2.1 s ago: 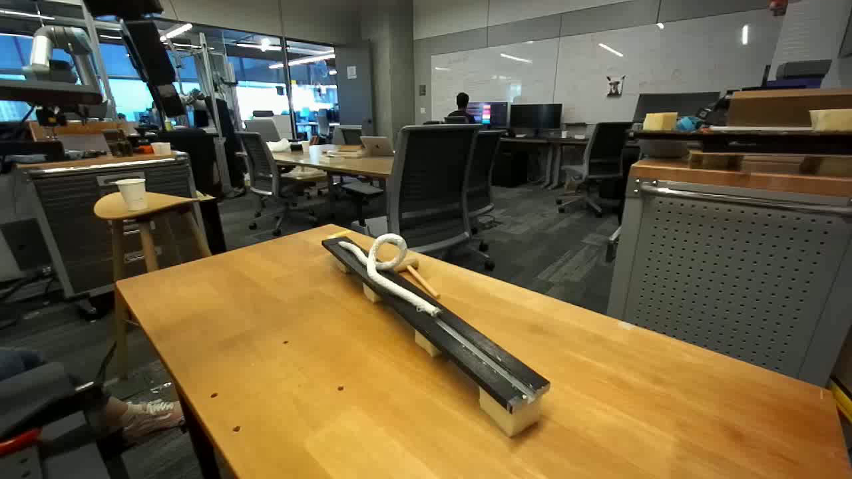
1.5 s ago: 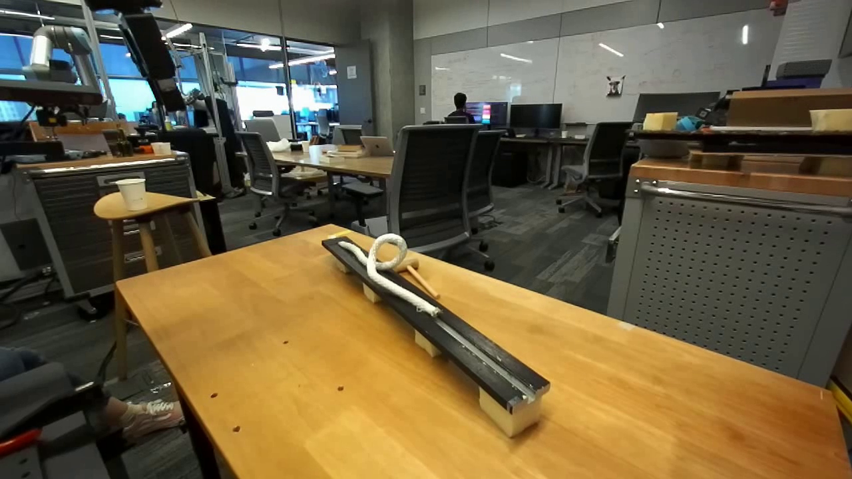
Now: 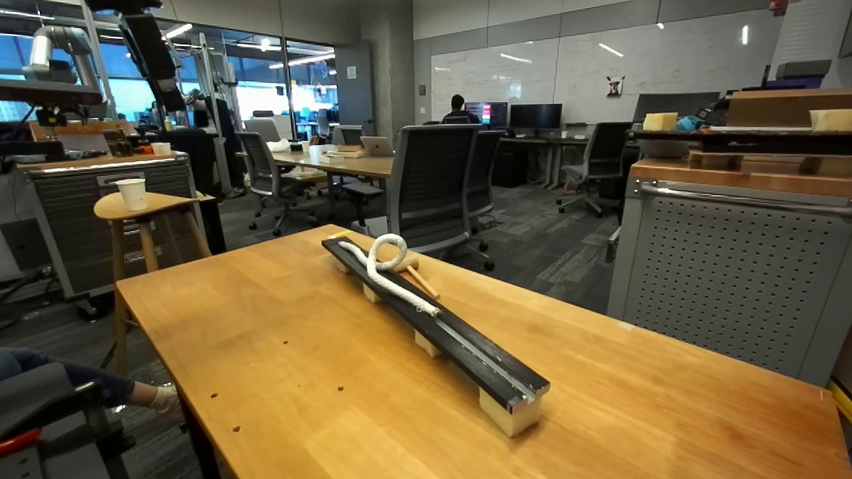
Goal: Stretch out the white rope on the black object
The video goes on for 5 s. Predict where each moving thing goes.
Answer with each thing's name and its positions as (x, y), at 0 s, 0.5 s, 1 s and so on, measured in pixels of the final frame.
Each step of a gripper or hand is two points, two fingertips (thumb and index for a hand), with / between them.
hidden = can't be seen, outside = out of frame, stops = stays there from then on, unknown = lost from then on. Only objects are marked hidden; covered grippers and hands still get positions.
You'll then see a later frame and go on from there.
human hand: outside outside outside outside (11, 287)/(45, 291) (41, 295)/(77, 309) (44, 313)/(82, 332) (28, 323)/(70, 342) (34, 216)/(56, 234) (42, 185)/(48, 207) (46, 222)/(50, 244)
gripper: (178, 109)/(168, 104) (178, 109)/(168, 104) (178, 109)/(168, 104) (193, 116)/(193, 110) (239, 126)/(256, 125) (294, 134)/(316, 135) (339, 148)/(363, 146) (365, 157)/(392, 154) (367, 161)/(395, 158) (364, 167)/(393, 163) (359, 218)/(393, 210)

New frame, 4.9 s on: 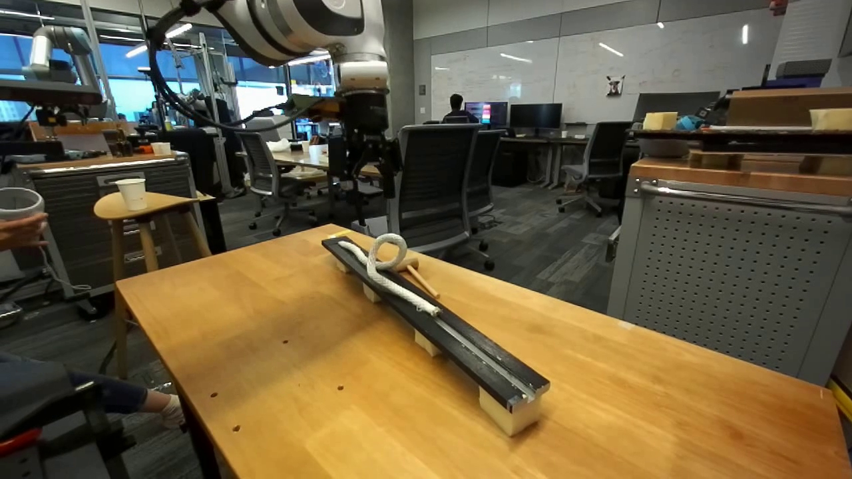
white rope: (387, 273) (387, 273) (387, 273) (387, 273) (387, 273) (387, 273) (388, 274) (397, 281) (406, 290) (417, 304) (430, 313)
human hand: (44, 217)/(47, 241) (53, 236)/(58, 254) (61, 255)/(68, 267) (67, 270)/(76, 277) (65, 272)/(73, 279) (62, 273)/(69, 282) (57, 277)/(64, 286) (41, 289)/(52, 298) (25, 305)/(37, 313) (20, 326)/(35, 334) (16, 333)/(31, 342)
gripper: (357, 204)/(390, 198) (368, 249)/(407, 240) (376, 279)/(417, 270) (387, 290)/(428, 282) (403, 299)/(427, 294) (415, 302)/(418, 302) (417, 303)/(420, 302) (439, 311)/(443, 310) (456, 325)/(459, 324) (473, 342)/(477, 342) (492, 360)/(497, 360)

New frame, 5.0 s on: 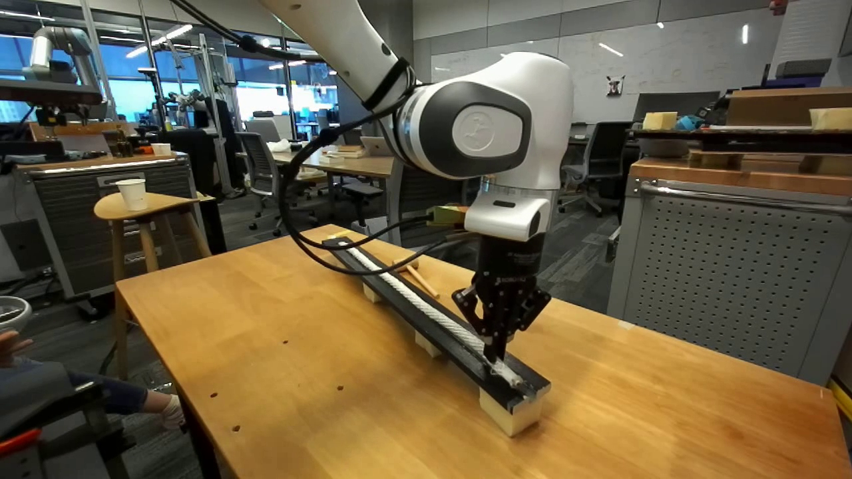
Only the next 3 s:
human hand: (16, 333)/(31, 342) (20, 323)/(33, 333) (8, 318)/(19, 329) outside outside outside outside
gripper: (492, 360)/(497, 360) (494, 360)/(499, 359) (498, 359)/(502, 357) (493, 365)/(497, 363) (483, 374)/(510, 362) (467, 359)/(513, 335) (435, 317)/(467, 291)

